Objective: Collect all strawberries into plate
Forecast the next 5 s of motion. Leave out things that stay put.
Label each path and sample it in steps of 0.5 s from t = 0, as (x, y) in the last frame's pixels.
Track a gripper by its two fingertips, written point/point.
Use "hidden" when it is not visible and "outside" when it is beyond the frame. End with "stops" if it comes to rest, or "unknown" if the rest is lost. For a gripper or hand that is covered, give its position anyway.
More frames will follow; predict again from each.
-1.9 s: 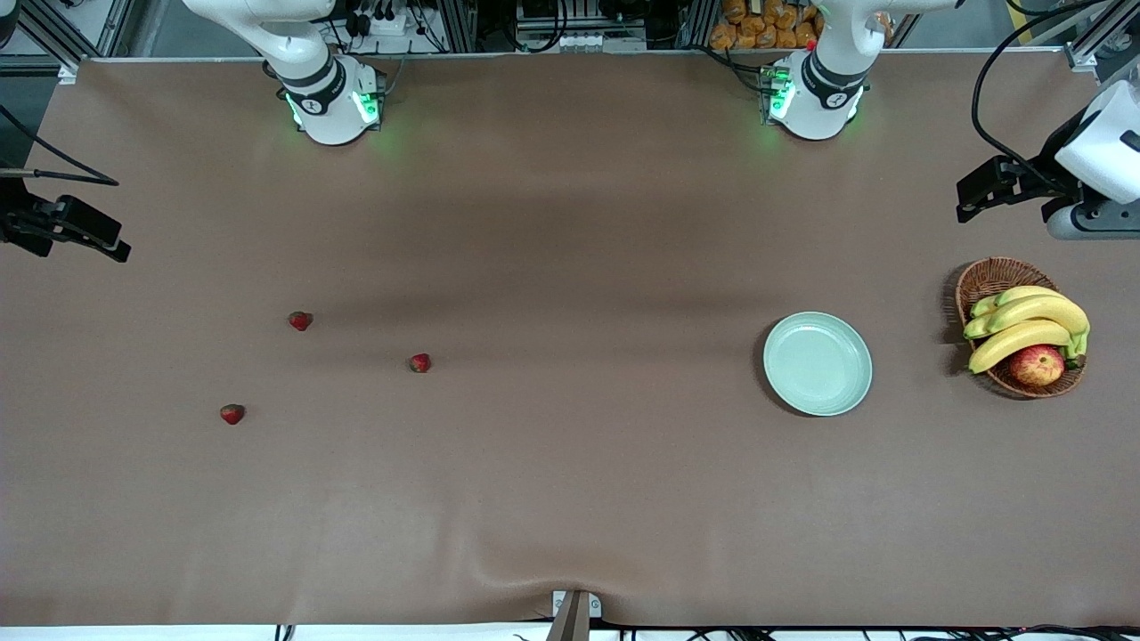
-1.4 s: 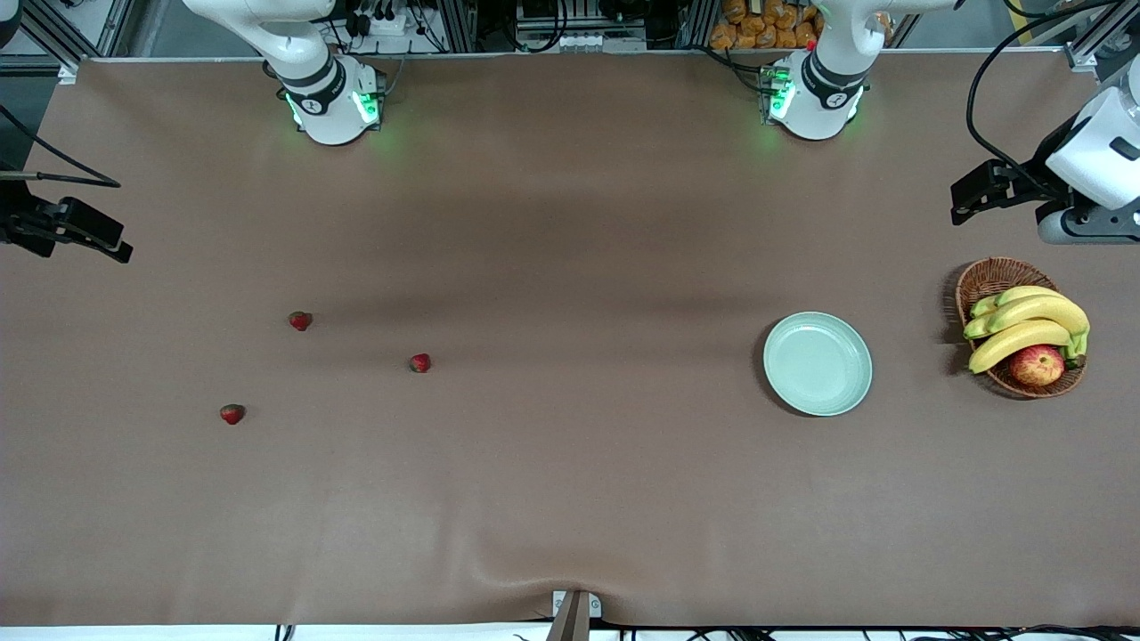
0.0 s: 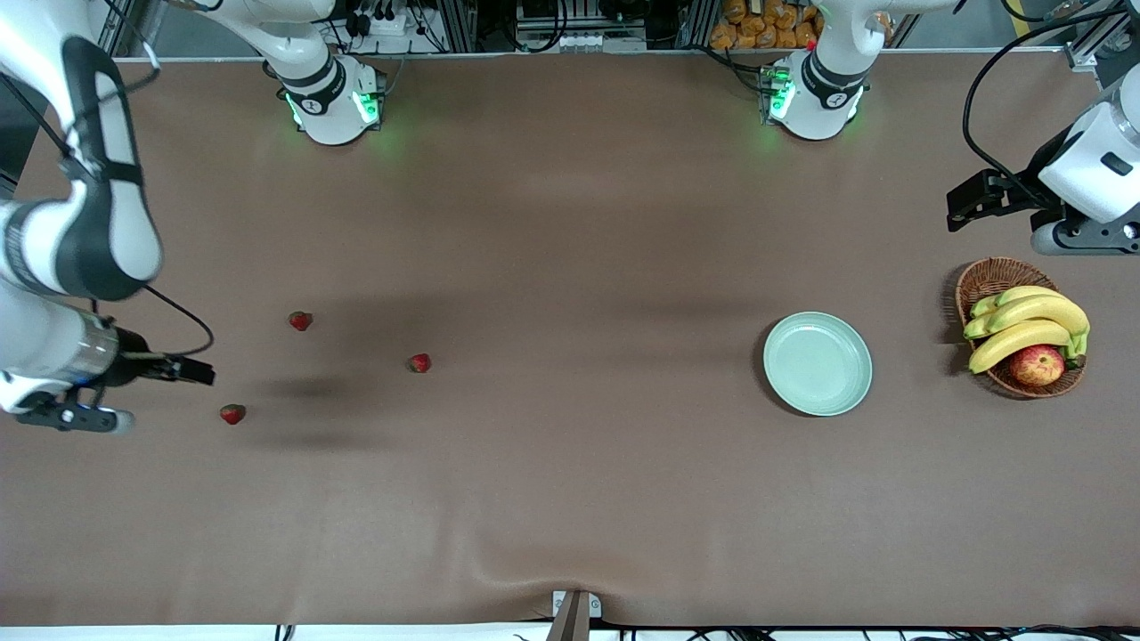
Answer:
robot's left gripper: (952, 227)/(1028, 227) (959, 227)/(1036, 226) (958, 227)/(1035, 226) (958, 227)/(1034, 226) (959, 226)/(1035, 225) (966, 225)/(1042, 223) (964, 226)/(1040, 224) (958, 232)/(1034, 231) (960, 233)/(1036, 231) (958, 242)/(1033, 240) (951, 251)/(1025, 250)
robot's right gripper: (154, 372)/(209, 378) (181, 400)/(232, 401) (190, 412)/(239, 414) (200, 412)/(240, 414) (210, 417)/(240, 418) (217, 416)/(242, 417) (224, 417)/(240, 417) (237, 414)/(252, 415) (320, 409)/(333, 414) (422, 394)/(434, 404) (534, 379)/(545, 390)

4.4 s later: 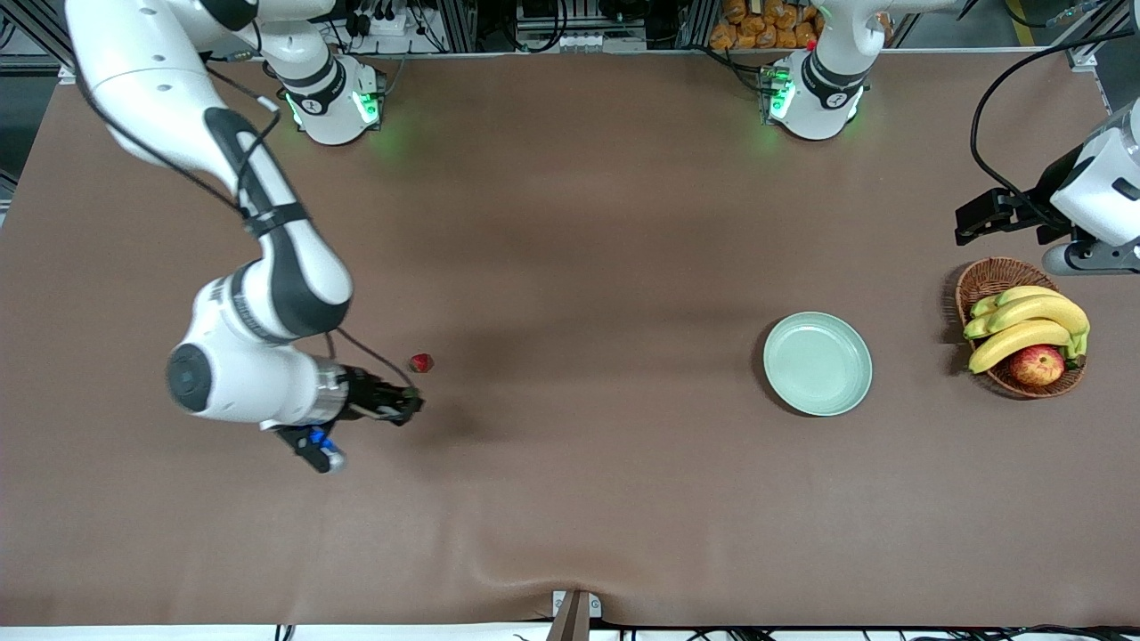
red strawberry: hidden hidden (615, 365) (653, 332) (693, 326) (701, 328) (701, 331) (700, 333) hidden hidden hidden
robot's left gripper: (960, 241)/(1035, 239) (953, 249)/(1026, 248) (942, 263)/(1014, 262) (938, 267)/(1009, 266) (929, 267)/(999, 267) (851, 297)/(913, 301) (763, 326)/(817, 317) (701, 329)/(741, 300) (689, 343)/(711, 303) (689, 348)/(705, 306) (691, 348)/(703, 315)
robot's right gripper: (406, 395)/(419, 404) (518, 382)/(529, 393) (610, 357)/(620, 368) (652, 320)/(662, 329) (633, 321)/(662, 346) (544, 339)/(578, 370) (432, 352)/(475, 377) (372, 366)/(414, 383) (390, 368)/(420, 380) (402, 361)/(428, 371) (410, 363)/(424, 369)

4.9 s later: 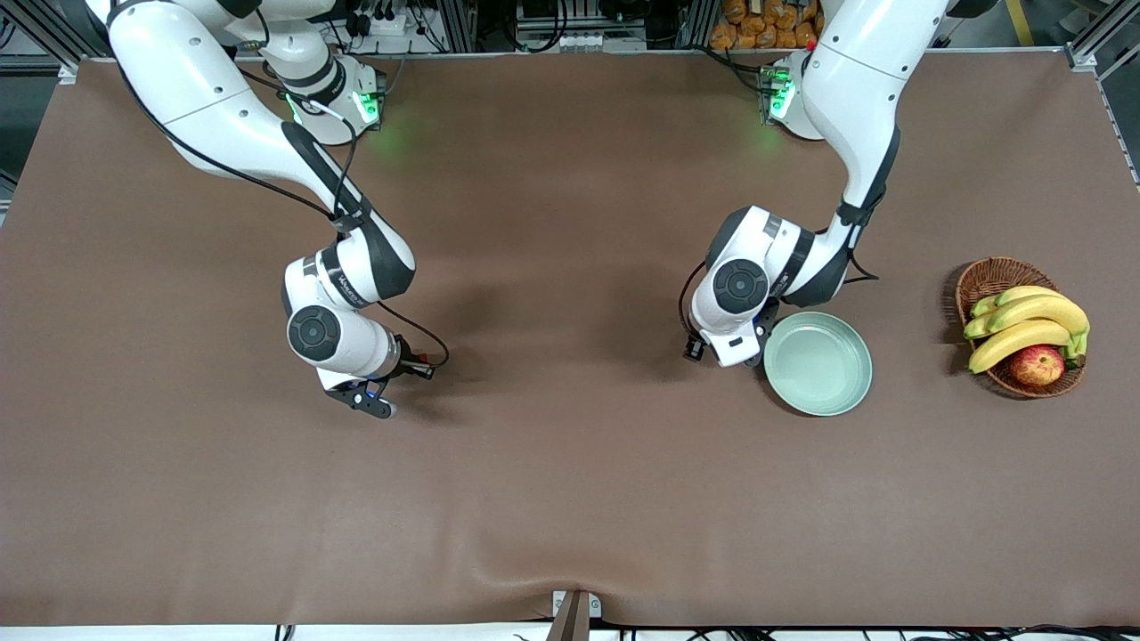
red strawberry: (420, 363) (414, 371) (428, 374) (492, 376) (607, 356) (663, 331) (661, 325) (659, 319) hidden hidden hidden
robot's left gripper: (690, 348)/(703, 313) (695, 344)/(700, 330) (740, 363)/(747, 349) (799, 371)/(809, 358) (837, 377)/(850, 367) (843, 386)/(877, 363) (787, 377)/(823, 349) (741, 367)/(774, 335) (662, 350)/(696, 318) (627, 326)/(667, 302) (639, 317)/(670, 298)
robot's right gripper: (410, 363)/(424, 369) (408, 372)/(422, 378) (409, 377)/(422, 385) (485, 375)/(497, 386) (601, 353)/(610, 365) (655, 331)/(664, 341) (665, 320)/(677, 331) (623, 333)/(650, 364) (495, 338)/(532, 372) (357, 335)/(401, 354) (270, 337)/(317, 344)

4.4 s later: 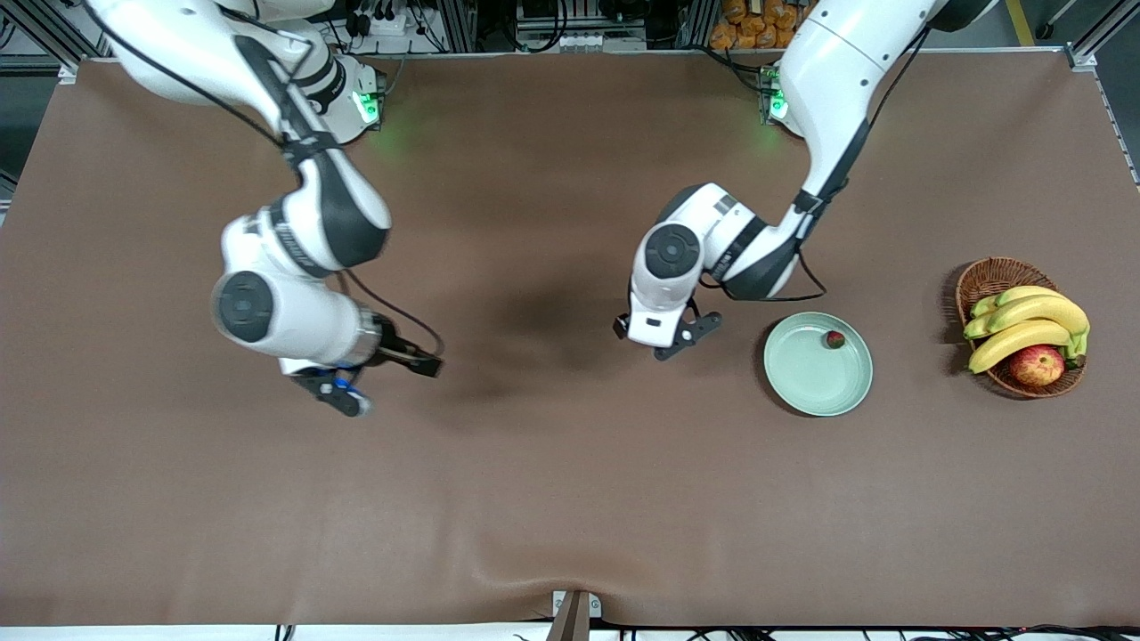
robot's left gripper: (630, 330)/(669, 305) (636, 319)/(671, 297) (645, 319)/(672, 302) (648, 320)/(671, 304) (656, 323)/(669, 314) (729, 356)/(742, 344) (805, 366)/(818, 354) (817, 369)/(831, 355) (815, 383)/(847, 351) (787, 380)/(821, 346) (761, 373)/(793, 338)
robot's right gripper: (393, 339)/(436, 363) (286, 334)/(333, 343) (261, 338)/(306, 341) (272, 330)/(311, 331) (280, 320)/(313, 321) (284, 317)/(307, 318) (289, 325)/(304, 325) (331, 347)/(345, 350) (436, 352)/(449, 361) (560, 354)/(571, 365) (635, 346)/(644, 356)

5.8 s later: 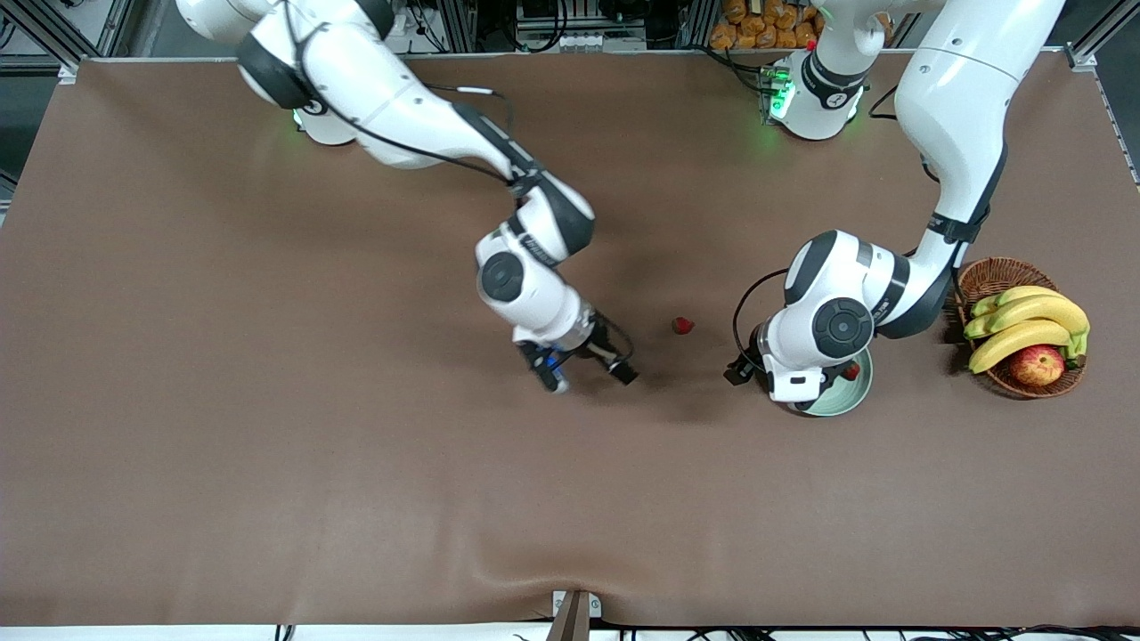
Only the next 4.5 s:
red strawberry: (682, 326) (682, 326) hidden hidden hidden hidden hidden hidden (809, 387) (800, 383)
robot's left gripper: (732, 368)/(764, 333) (689, 356)/(720, 321) (672, 347)/(698, 309) (675, 340)/(696, 301) (677, 332)/(691, 306) (680, 336)/(687, 323) (764, 363)/(775, 350) (823, 374)/(840, 356) (832, 388)/(869, 351) (869, 350)/(925, 320)
robot's right gripper: (605, 344)/(632, 376) (492, 343)/(529, 377) (366, 345)/(408, 375) (248, 324)/(299, 347) (153, 268)/(215, 282) (121, 254)/(183, 268) (97, 246)/(166, 255) (68, 249)/(140, 251) (56, 248)/(129, 251) (47, 249)/(121, 253)

